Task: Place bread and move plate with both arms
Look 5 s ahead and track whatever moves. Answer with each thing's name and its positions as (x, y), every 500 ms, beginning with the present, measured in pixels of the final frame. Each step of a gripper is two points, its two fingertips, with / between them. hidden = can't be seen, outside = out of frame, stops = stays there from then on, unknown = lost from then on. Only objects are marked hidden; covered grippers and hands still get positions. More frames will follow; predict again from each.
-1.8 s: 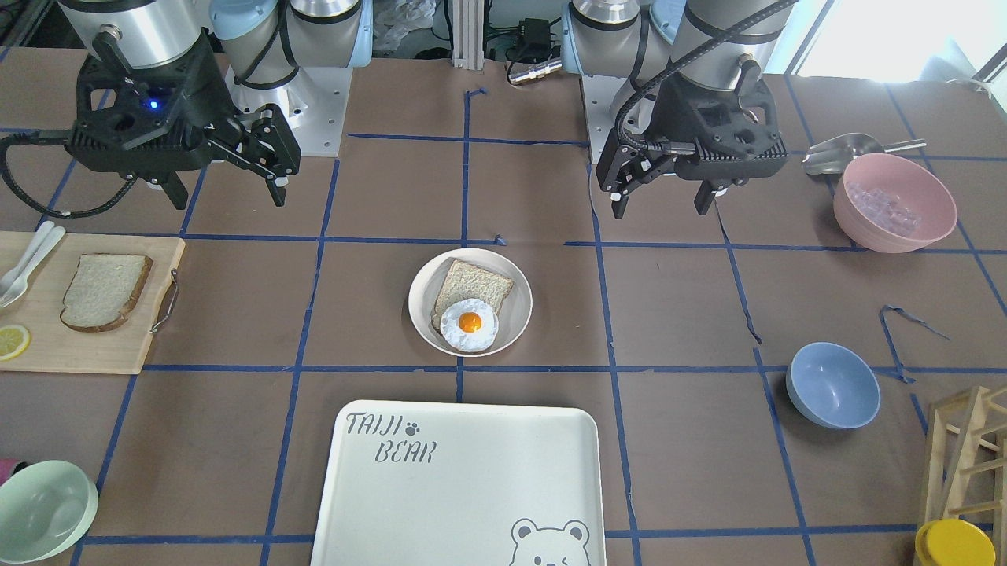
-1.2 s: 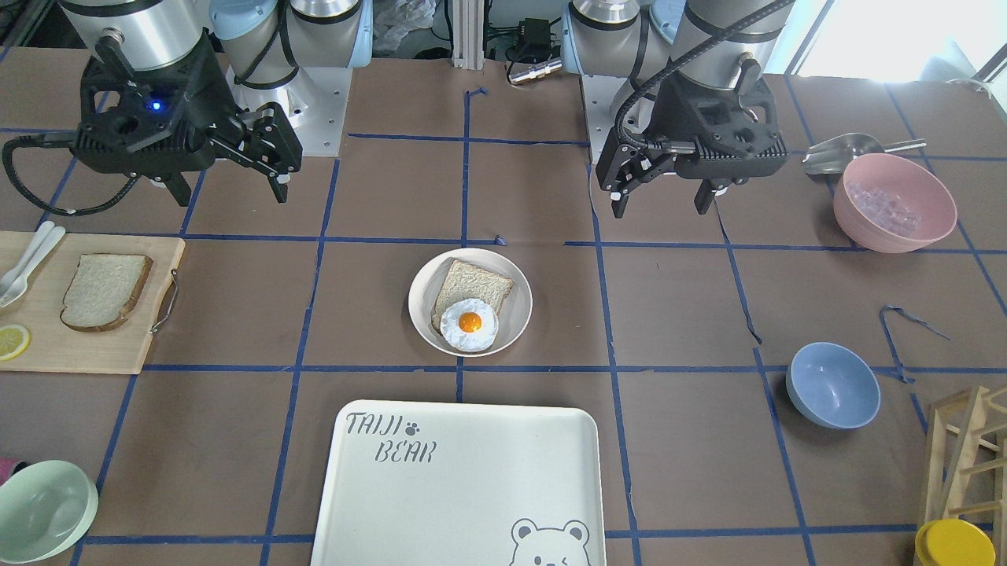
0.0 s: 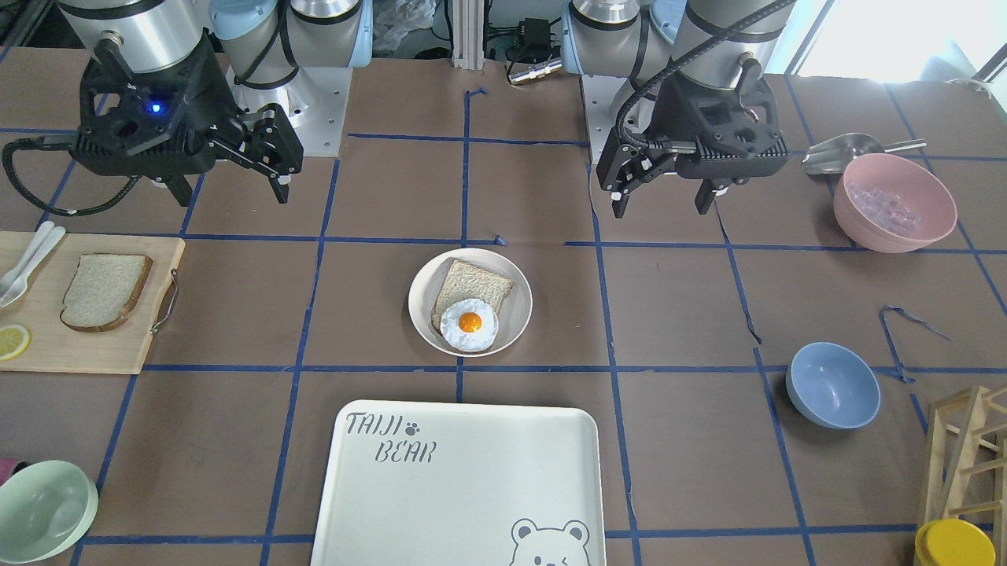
robot's right gripper: (282, 197)/(193, 199) (279, 199)/(191, 201) (279, 199)/(190, 201) (278, 200)/(190, 202) (249, 212)/(161, 211) (152, 255)/(74, 242) (137, 297)/(73, 280) (151, 305)/(94, 290) (149, 299)/(100, 286) (144, 294)/(106, 284) (133, 291)/(119, 288)

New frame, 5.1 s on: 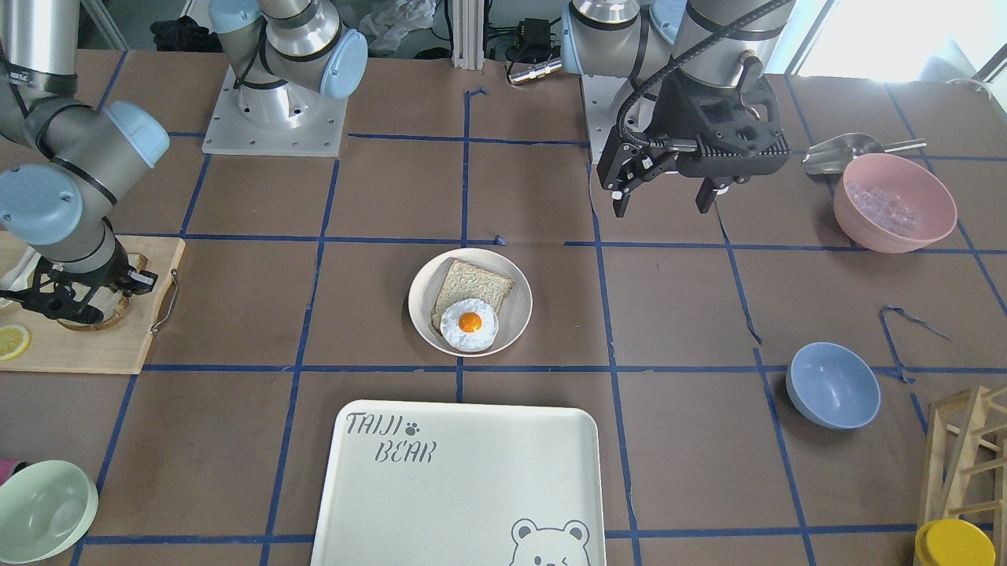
bread slice with brown crust: (102, 291) (91, 293) (85, 297) (152, 310) (223, 321) (320, 310) (418, 299) (452, 299) (455, 303) (456, 303) (467, 306)
robot's right gripper: (131, 291)/(121, 288) (119, 287)/(113, 285) (107, 283)/(102, 282) (125, 287)/(120, 286) (276, 296)/(272, 294) (439, 280)/(436, 278) (479, 277)/(475, 276) (482, 284)/(478, 282) (487, 288)/(483, 286) (492, 287)/(488, 284) (500, 305)/(472, 289)

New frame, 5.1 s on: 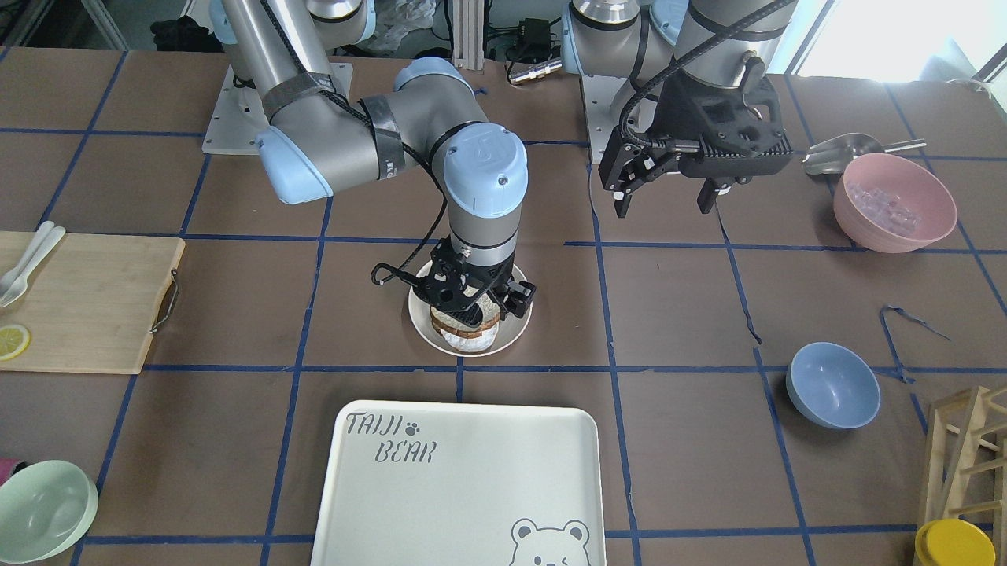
bread slice with brown crust: (469, 307) (471, 303) (472, 300) (474, 297) (474, 297) (474, 297) (474, 297) (474, 297) (476, 308) (478, 321) (480, 337)
white round plate: (470, 302) (470, 302) (470, 302) (470, 302) (470, 302) (470, 302) (470, 302) (470, 302) (472, 313) (474, 327) (475, 344)
pale bread slice: (472, 294) (472, 294) (472, 294) (472, 294) (472, 294) (472, 294) (472, 294) (472, 294) (473, 305) (475, 319) (477, 336)
fried egg: (469, 324) (469, 324) (469, 324) (469, 324) (469, 324) (469, 324) (469, 324) (469, 324) (472, 337) (476, 352) (480, 371)
robot's left gripper: (697, 209)/(622, 213) (691, 213)/(617, 215) (654, 234)/(588, 233) (614, 262)/(557, 258) (585, 301)/(533, 295) (574, 308)/(525, 303) (563, 306)/(520, 301) (550, 305)/(525, 301) (538, 303)/(536, 303) (532, 304)/(531, 303) (540, 335)/(538, 335)
robot's right gripper: (497, 311)/(463, 293) (388, 335)/(324, 326) (298, 229)/(215, 237) (283, 186)/(197, 195) (277, 188)/(191, 195) (276, 188)/(190, 193) (276, 183)/(192, 178) stops

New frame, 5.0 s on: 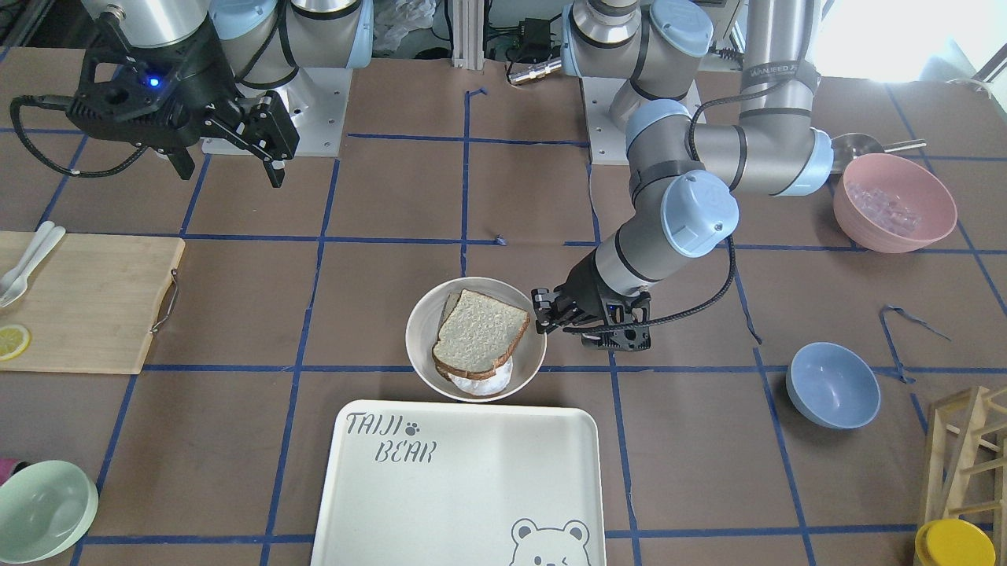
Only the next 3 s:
bread slice with brown crust: (480, 333) (482, 381) (484, 429) (486, 477) stops
white round plate: (475, 340) (477, 387) (478, 435) (480, 483) stops
pale bread slice: (477, 332) (478, 378) (480, 425) (481, 472) stops
fried egg: (480, 366) (482, 417) (484, 467) (486, 517) stops
robot's left gripper: (539, 330)/(537, 330) (548, 402)/(546, 402) (550, 466)/(548, 466) (547, 468)/(543, 468) (585, 448)/(543, 452) (638, 323)/(571, 325) (676, 221)/(605, 218)

